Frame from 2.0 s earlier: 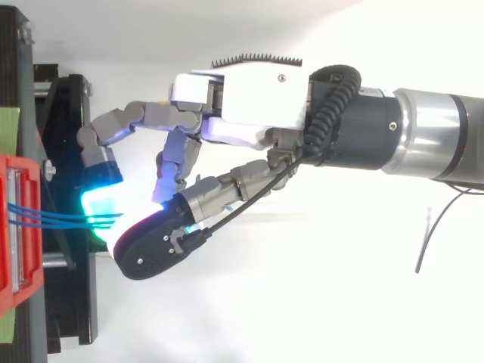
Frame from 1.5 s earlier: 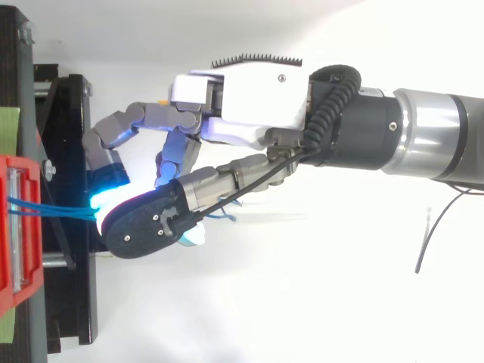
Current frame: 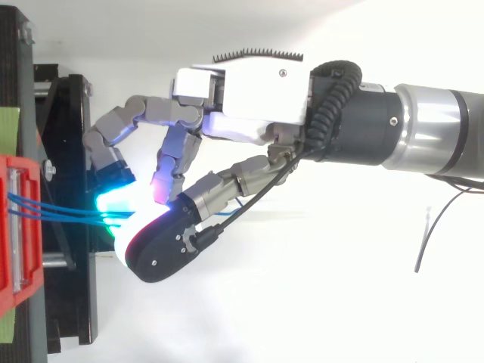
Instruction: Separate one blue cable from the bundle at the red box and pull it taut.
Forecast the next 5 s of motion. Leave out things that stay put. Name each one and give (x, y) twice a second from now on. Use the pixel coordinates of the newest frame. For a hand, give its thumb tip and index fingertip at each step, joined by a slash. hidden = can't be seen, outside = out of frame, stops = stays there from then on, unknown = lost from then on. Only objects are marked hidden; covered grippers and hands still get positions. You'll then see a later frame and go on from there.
blue cable: (135, 225) (135, 227) (133, 229) (132, 230) (130, 234) (130, 233) (130, 233) (131, 232) (131, 232) (133, 232) (134, 236)
robot hand: (130, 269)/(125, 236) (143, 286)/(125, 242) (139, 283)/(120, 243) (132, 274)/(113, 243) (133, 280)/(115, 245) (139, 284)/(117, 245) (138, 280)/(118, 244) (136, 273)/(118, 244) (134, 266)/(119, 244) (131, 269)/(121, 242) (139, 283)/(121, 245)

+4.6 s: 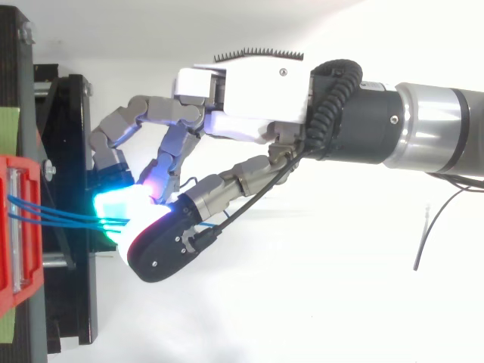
blue cable: (133, 232) (135, 237) (139, 239) (137, 241) (135, 242) (137, 238) stops
robot hand: (131, 270)/(122, 241) (141, 287)/(120, 246) (144, 287)/(119, 247) (150, 292)/(123, 244) (152, 290)/(127, 242) (136, 265)/(128, 241) (120, 241)/(129, 240) (122, 249)/(130, 239) (134, 280)/(131, 240) (143, 286)/(129, 239) (145, 281)/(127, 237)

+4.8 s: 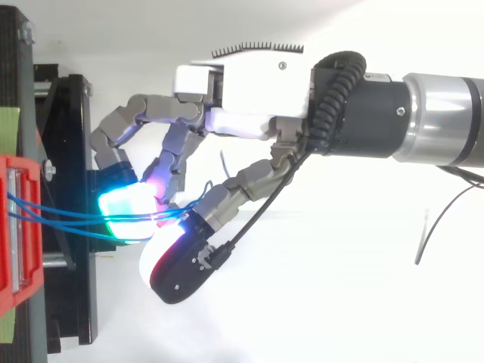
blue cable: (124, 215) (127, 212) (127, 207) (127, 209) (129, 208) stops
blue cable: (127, 220) (130, 216) (130, 212) (131, 214) (133, 212) (136, 212) (137, 214) (138, 215) (139, 216) (137, 218) (136, 220)
blue cable: (138, 238) (138, 232) (138, 229) (140, 234) (145, 229) (152, 228) (155, 230) (156, 233) (156, 236) (147, 243) (139, 249)
robot hand: (154, 294)/(131, 239) (130, 262)/(121, 234) (129, 262)/(121, 229) (146, 281)/(127, 232) (133, 259)/(131, 230) (139, 257)/(143, 229) (142, 257)/(149, 231) (135, 242)/(148, 233) (123, 219)/(144, 234) (150, 253)/(143, 236) (170, 280)/(141, 236)

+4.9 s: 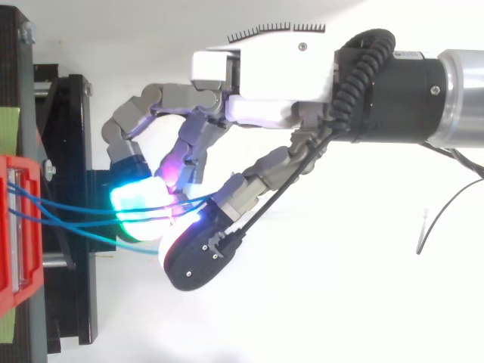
blue cable: (132, 210) (132, 209) (133, 207) (133, 206) (133, 206) (133, 204) (135, 195) (135, 195) (130, 193) (132, 192) (136, 192)
blue cable: (136, 220) (137, 219) (137, 218) (138, 217) (138, 217) (138, 217) (139, 216) (139, 220) (138, 230) (139, 227) (141, 223)
blue cable: (139, 249) (136, 249) (134, 249) (132, 250) (132, 250) (130, 249) (123, 244) (124, 240) stops
robot hand: (171, 281)/(141, 237) (164, 273)/(140, 235) (157, 265)/(139, 233) (152, 258)/(139, 232) (153, 261)/(140, 233) (150, 256)/(140, 233) (132, 231)/(139, 232) (132, 237)/(140, 234) (167, 273)/(142, 231) (154, 256)/(140, 230) (129, 227)/(136, 230)

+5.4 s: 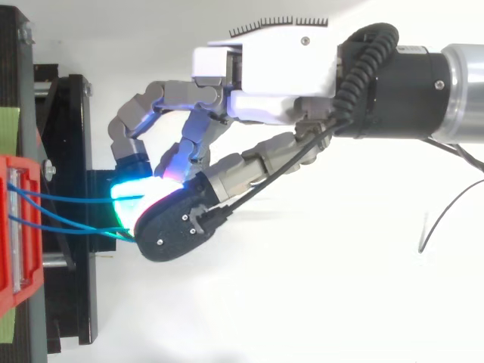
blue cable: (136, 197) (141, 191) (141, 187) (138, 169) (138, 170) (139, 171) (139, 173) (139, 173) (142, 170) stops
blue cable: (141, 228) (153, 220) (153, 220) (154, 207) (154, 210) (153, 212) (153, 210) (154, 210) (153, 207) stops
blue cable: (126, 238) (124, 242) (126, 238) (127, 233) (127, 231) (127, 225) (127, 229) (126, 237) (113, 243) (115, 244) (116, 246)
robot hand: (136, 247)/(141, 235) (149, 229)/(152, 221) (149, 222)/(157, 217) (123, 172)/(147, 197) (126, 188)/(146, 199) (131, 197)/(146, 202) (141, 198)/(147, 204) (148, 196)/(152, 202) (155, 184)/(161, 196) (164, 182)/(168, 195) (167, 183)/(168, 195)

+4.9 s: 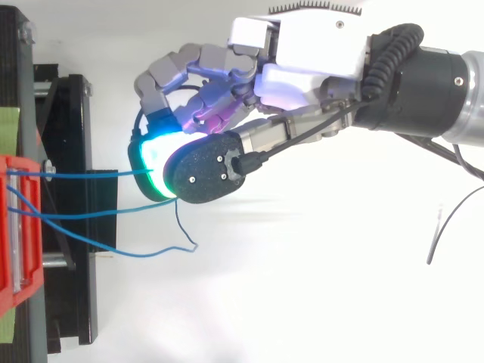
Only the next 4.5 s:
blue cable: (144, 171) (144, 172) (144, 172) (144, 173) (144, 171) (144, 173) (145, 178) (153, 191) (169, 199) (181, 191)
blue cable: (153, 205) (153, 206) (151, 210) (154, 222) (151, 218) (145, 209) (145, 214) (147, 217) (141, 242) (123, 256)
blue cable: (116, 246) (116, 245) (116, 244) (116, 245) (116, 245) (118, 245) (116, 244) (115, 249) (103, 276) (98, 285)
robot hand: (167, 182)/(169, 195) (166, 185)/(168, 197) (164, 184)/(168, 194) (164, 186)/(167, 196) (165, 182)/(169, 192) (165, 184)/(169, 192) (166, 192)/(171, 194) (179, 209)/(189, 208) (227, 219)/(231, 216) (262, 205)/(261, 206)

